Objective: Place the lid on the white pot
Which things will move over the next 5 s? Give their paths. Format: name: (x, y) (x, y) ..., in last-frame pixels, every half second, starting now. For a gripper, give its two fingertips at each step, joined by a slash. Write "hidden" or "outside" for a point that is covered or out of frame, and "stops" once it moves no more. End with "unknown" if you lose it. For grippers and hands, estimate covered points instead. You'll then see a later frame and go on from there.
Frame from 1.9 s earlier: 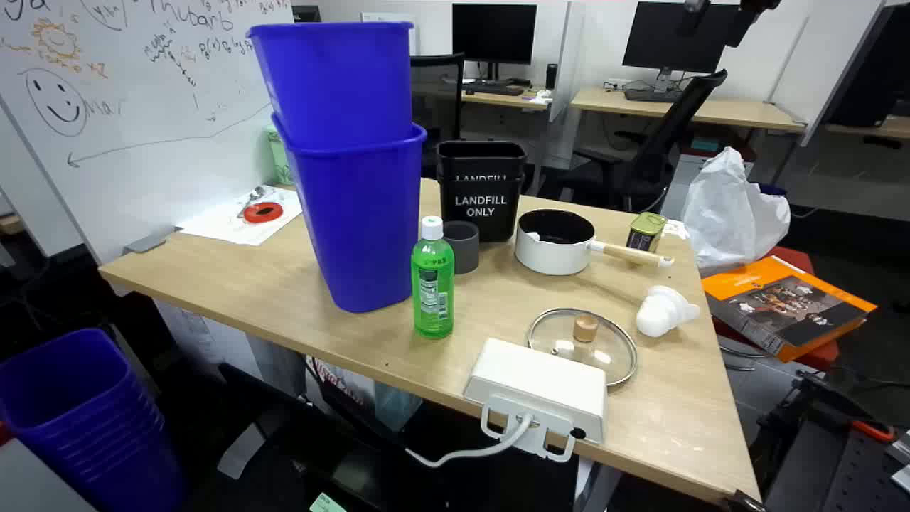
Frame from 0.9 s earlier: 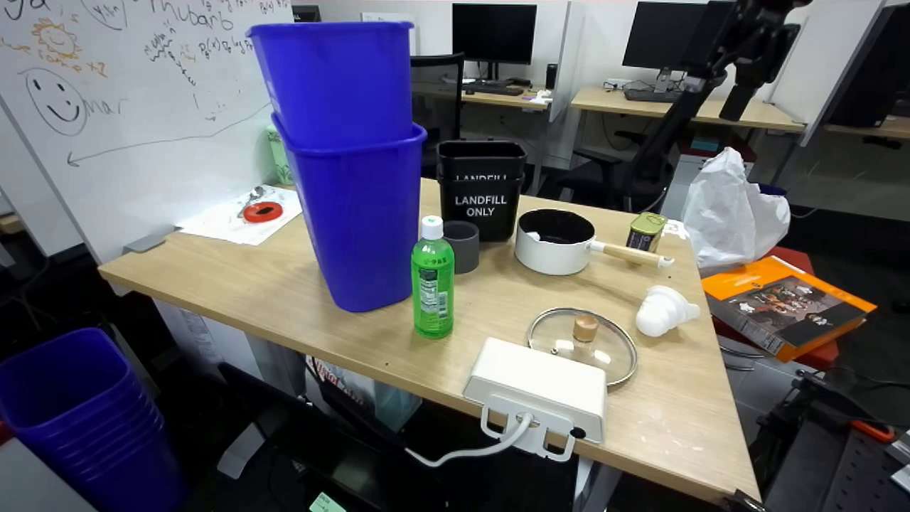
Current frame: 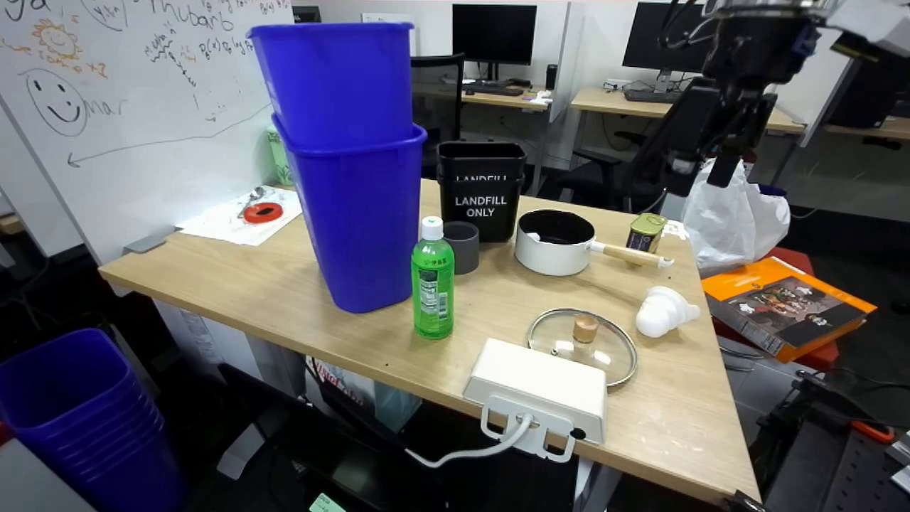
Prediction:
glass lid with wooden knob: (582, 346) (582, 346) (582, 346) (582, 346) (582, 346) (582, 346) (582, 346) (582, 346) (584, 342) (575, 333) (576, 319)
gripper: (712, 183)/(677, 193) (689, 227)/(655, 242) (690, 229)/(656, 245) (679, 278)/(649, 304) (642, 301)/(615, 331) (620, 313)/(593, 344) (605, 309)/(578, 341) (596, 314)/(569, 343) (588, 321)/(574, 334) (583, 320)/(569, 331) (581, 293)/(566, 303)

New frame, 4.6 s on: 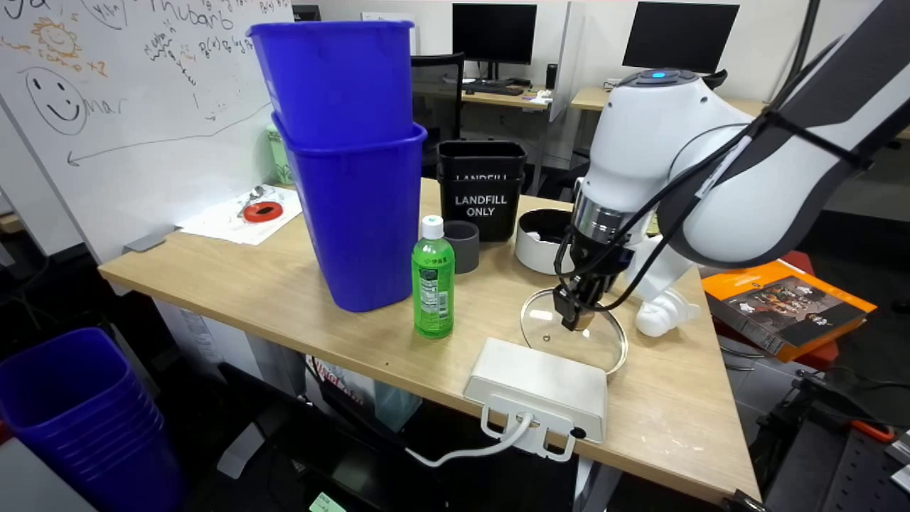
glass lid with wooden knob: (573, 331) (577, 315) (580, 301) (581, 300) (570, 276) (542, 235) (549, 217) (559, 214) stops
gripper: (582, 314)/(568, 325) (582, 290)/(567, 301) (590, 283)/(576, 293) (590, 284)/(576, 294) (581, 261)/(567, 269) (544, 216)/(530, 222) (559, 203)/(546, 210) (567, 197)/(554, 204) (568, 192)/(555, 199) (570, 193)/(556, 199) (574, 203)/(559, 207)

